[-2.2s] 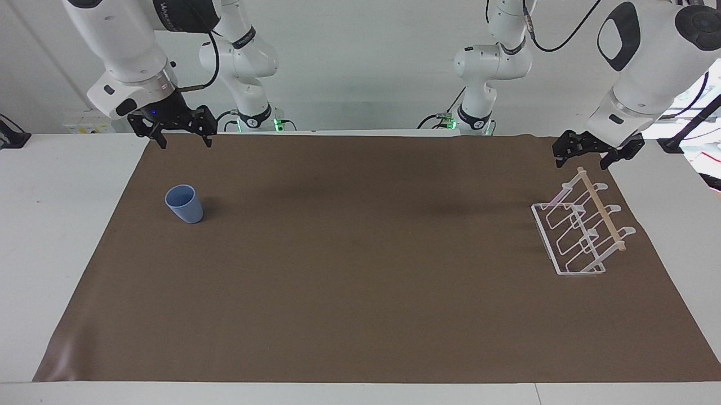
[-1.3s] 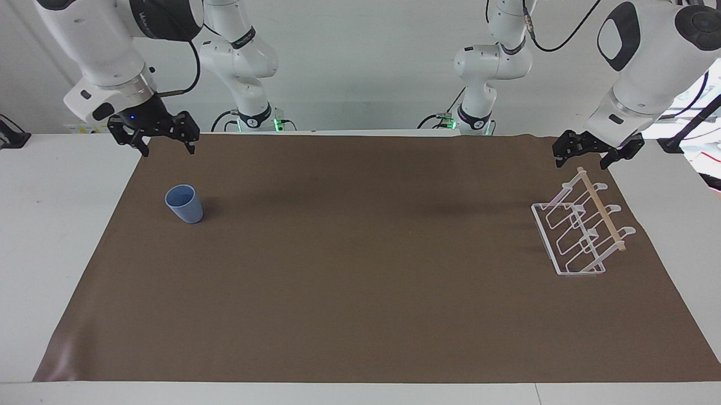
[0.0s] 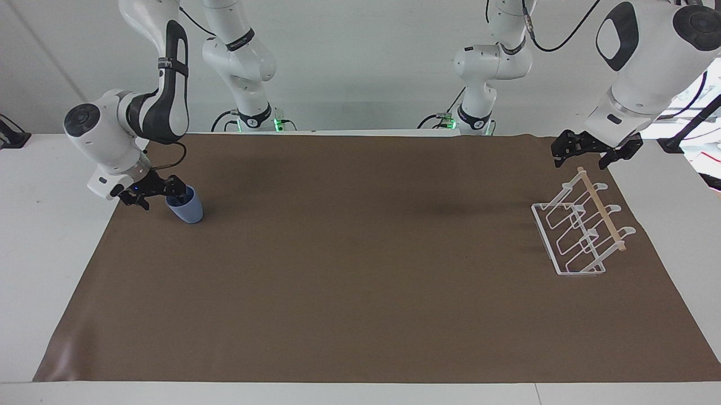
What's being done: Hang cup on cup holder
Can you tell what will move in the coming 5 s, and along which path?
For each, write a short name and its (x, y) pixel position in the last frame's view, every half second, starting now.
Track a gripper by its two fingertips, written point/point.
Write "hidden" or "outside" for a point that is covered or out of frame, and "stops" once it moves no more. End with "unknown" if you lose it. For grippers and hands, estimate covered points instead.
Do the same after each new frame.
blue cup: (185, 204) (185, 204) (188, 199) (220, 184) (279, 166) (346, 154) (408, 142) (406, 140) (416, 145) (470, 168) (541, 192)
robot's left gripper: (560, 163)/(601, 164) (560, 154)/(600, 155) (562, 152)/(601, 152) (539, 169)/(568, 156) (498, 174)/(504, 148) (449, 160)/(447, 130) (415, 156)/(416, 127) (407, 162)/(408, 139) (404, 159)/(406, 137) (474, 187)/(476, 165) (545, 214)/(554, 189)
robot's right gripper: (150, 207)/(182, 201) (164, 208)/(178, 205) (171, 206)/(173, 206) (204, 187)/(206, 187) (293, 167)/(294, 166) (367, 153)/(368, 152) (399, 147)/(400, 147) (398, 148)/(399, 147) (390, 153)/(400, 147) (300, 176)/(316, 165) (209, 193)/(238, 189)

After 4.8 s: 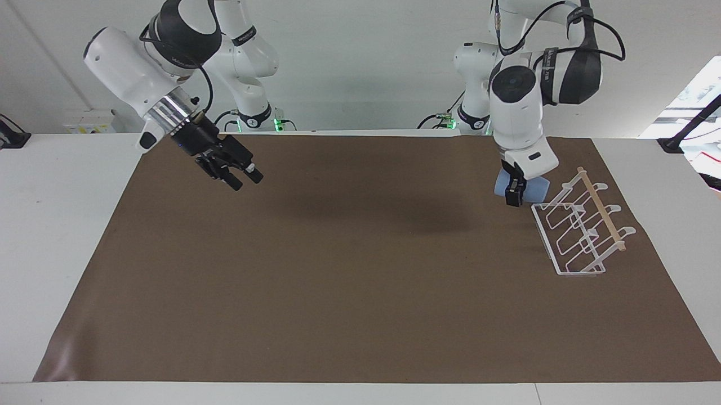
blue cup: (522, 187) (576, 203) (594, 214) (609, 217) (607, 219) (596, 226) (582, 235) (582, 238) (577, 244) stops
robot's left gripper: (525, 205)/(534, 181) (580, 219)/(584, 192) (603, 231)/(604, 202) (621, 234)/(618, 205) (621, 234)/(615, 207) (613, 241)/(605, 215) (612, 249)/(603, 217) (607, 249)/(597, 216) (618, 227)/(612, 192) (621, 204)/(628, 170) (572, 175)/(595, 153)
robot's right gripper: (234, 190)/(255, 183) (169, 180)/(208, 180) (121, 146)/(165, 147) (128, 147)/(171, 147) (135, 145)/(178, 144) (137, 143)/(180, 142) (138, 140)/(181, 140) (138, 132)/(181, 132) stops

